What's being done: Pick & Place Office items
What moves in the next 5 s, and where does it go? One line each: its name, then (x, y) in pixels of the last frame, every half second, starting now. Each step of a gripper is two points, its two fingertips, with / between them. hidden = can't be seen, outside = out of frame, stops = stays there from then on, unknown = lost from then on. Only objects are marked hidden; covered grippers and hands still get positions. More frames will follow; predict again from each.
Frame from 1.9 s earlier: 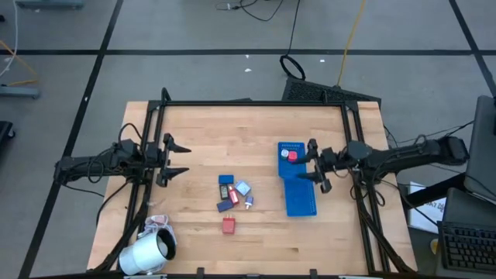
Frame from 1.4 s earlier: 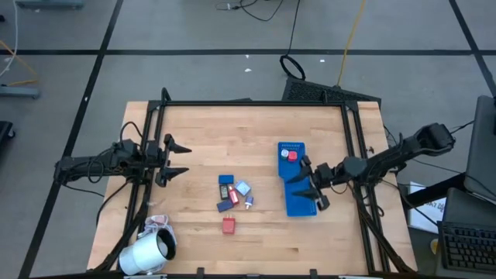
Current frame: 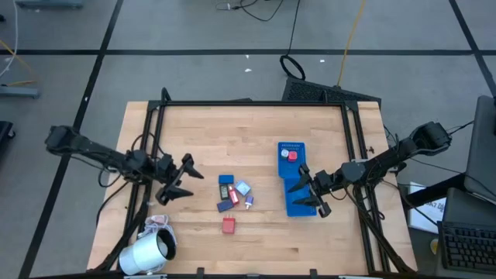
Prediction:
robot's left gripper: (204, 179)/(194, 195) (214, 189)/(205, 204) (233, 197)/(231, 213) (234, 204)/(236, 217) (231, 191)/(235, 202) (232, 185)/(237, 194) (226, 186)/(232, 194) (238, 190)/(243, 199) (241, 184)/(248, 192) (240, 186)/(247, 194) (238, 185)/(244, 193)

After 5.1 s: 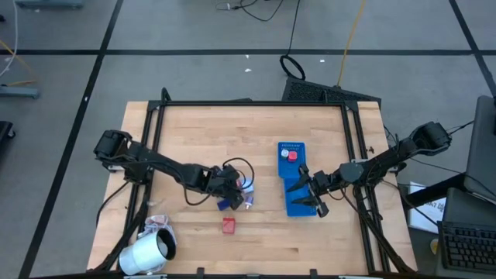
slim red stapler-like item: (236, 185) hidden hidden hidden hidden (218, 191) (216, 192) (214, 192) (213, 192) (210, 194) (209, 196)
small black rectangular item: hidden hidden (217, 190) (214, 190) (212, 191) (209, 191) (208, 191) (206, 191) (206, 191) (204, 191) hidden
robot's left gripper: (235, 183)/(241, 191) (229, 180)/(238, 185) (231, 174)/(240, 178) (232, 175)/(241, 180) (221, 177)/(229, 183) (213, 181)/(222, 186) (212, 183)/(221, 188) (208, 185)/(217, 189) (208, 186)/(217, 190) (207, 190)/(214, 193) (208, 192)/(217, 197)

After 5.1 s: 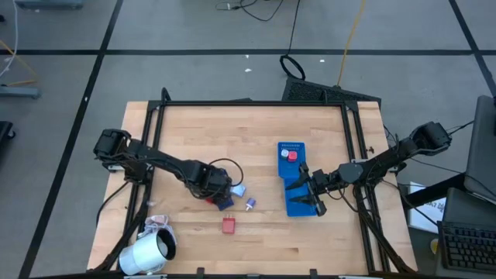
slim red stapler-like item: (209, 196) (210, 196) hidden hidden hidden (251, 191) (257, 185) (257, 185) (261, 183) (266, 181) (270, 178)
robot's left gripper: (206, 194)/(216, 200) (203, 195)/(215, 201) (205, 196)/(215, 201) (206, 198)/(212, 202) (219, 188)/(223, 192) (249, 189)/(250, 196) (255, 184)/(256, 191) (255, 184)/(255, 191) (255, 184)/(255, 191) (254, 182)/(255, 195) (250, 180)/(249, 199)
robot's right gripper: (288, 199)/(285, 190) (288, 199)/(285, 190) (288, 199)/(285, 190) (288, 199)/(285, 190) (288, 199)/(285, 190) (276, 193)/(275, 183) (265, 193)/(263, 177) (260, 190)/(258, 176) (258, 188)/(257, 179) (261, 191)/(260, 184) (274, 180)/(274, 174)

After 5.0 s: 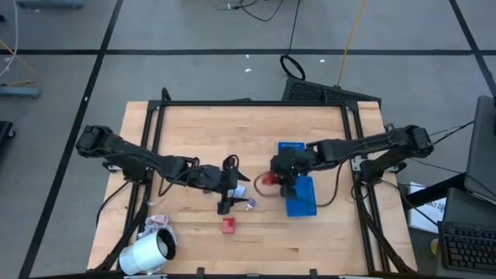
slim red stapler-like item: (270, 178) (282, 164) hidden hidden hidden hidden hidden hidden (300, 155) stops
robot's left gripper: (250, 180)/(249, 199) (249, 171)/(251, 186) stops
robot's right gripper: (274, 180)/(274, 174) (298, 148)/(303, 144) (299, 150)/(304, 149) (300, 150)/(306, 149) (303, 152)/(308, 150) (302, 151)/(307, 150) (297, 153)/(304, 151) (293, 154)/(302, 151) (292, 149)/(301, 146) (291, 145)/(299, 138) (287, 162)/(293, 152)

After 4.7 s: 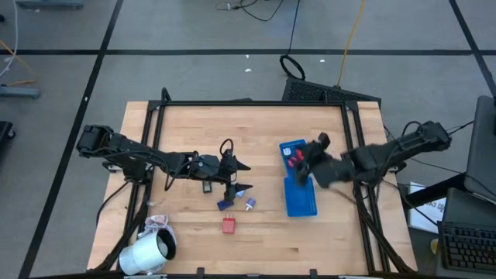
robot's left gripper: (251, 169)/(253, 186) (251, 169)/(253, 185) (253, 168)/(255, 185) (253, 168)/(256, 184) (241, 203)/(241, 215) (223, 220)/(232, 230) (217, 216)/(231, 223) (218, 224)/(233, 227) (220, 222)/(234, 228) (222, 223)/(231, 229) (249, 212)/(254, 224)
robot's right gripper: (288, 156)/(295, 146) (285, 173)/(289, 163) (307, 169)/(309, 158) (315, 174)/(314, 163) (316, 174)/(316, 163) (316, 174)/(315, 163) (316, 174)/(315, 164) (314, 176)/(313, 166) stops

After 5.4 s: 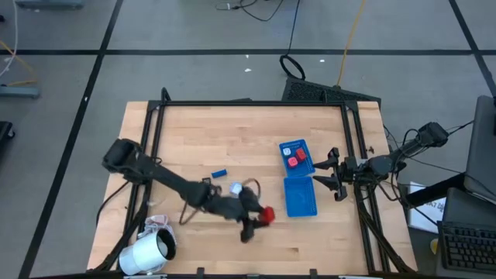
red plug adapter: (267, 215) (234, 174) (215, 153) (219, 158) (229, 160) (233, 172) (236, 188) (237, 187) (243, 187) stops
robot's left gripper: (268, 212)/(269, 223) (231, 159)/(233, 167) (216, 153)/(217, 161) (222, 159)/(221, 168) (232, 158)/(231, 169) (241, 171)/(239, 180) (236, 189)/(232, 196) (237, 190)/(233, 196) (241, 187)/(239, 192) (245, 189)/(242, 193) (245, 189)/(242, 193)
robot's right gripper: (312, 177)/(311, 167) (307, 178)/(307, 169) (305, 172)/(305, 163) (280, 159)/(284, 151) (258, 160)/(261, 152) (251, 168)/(252, 158) (248, 185)/(245, 170) (247, 190)/(242, 177) (247, 190)/(242, 177) (248, 193)/(244, 181) (248, 192)/(244, 182)

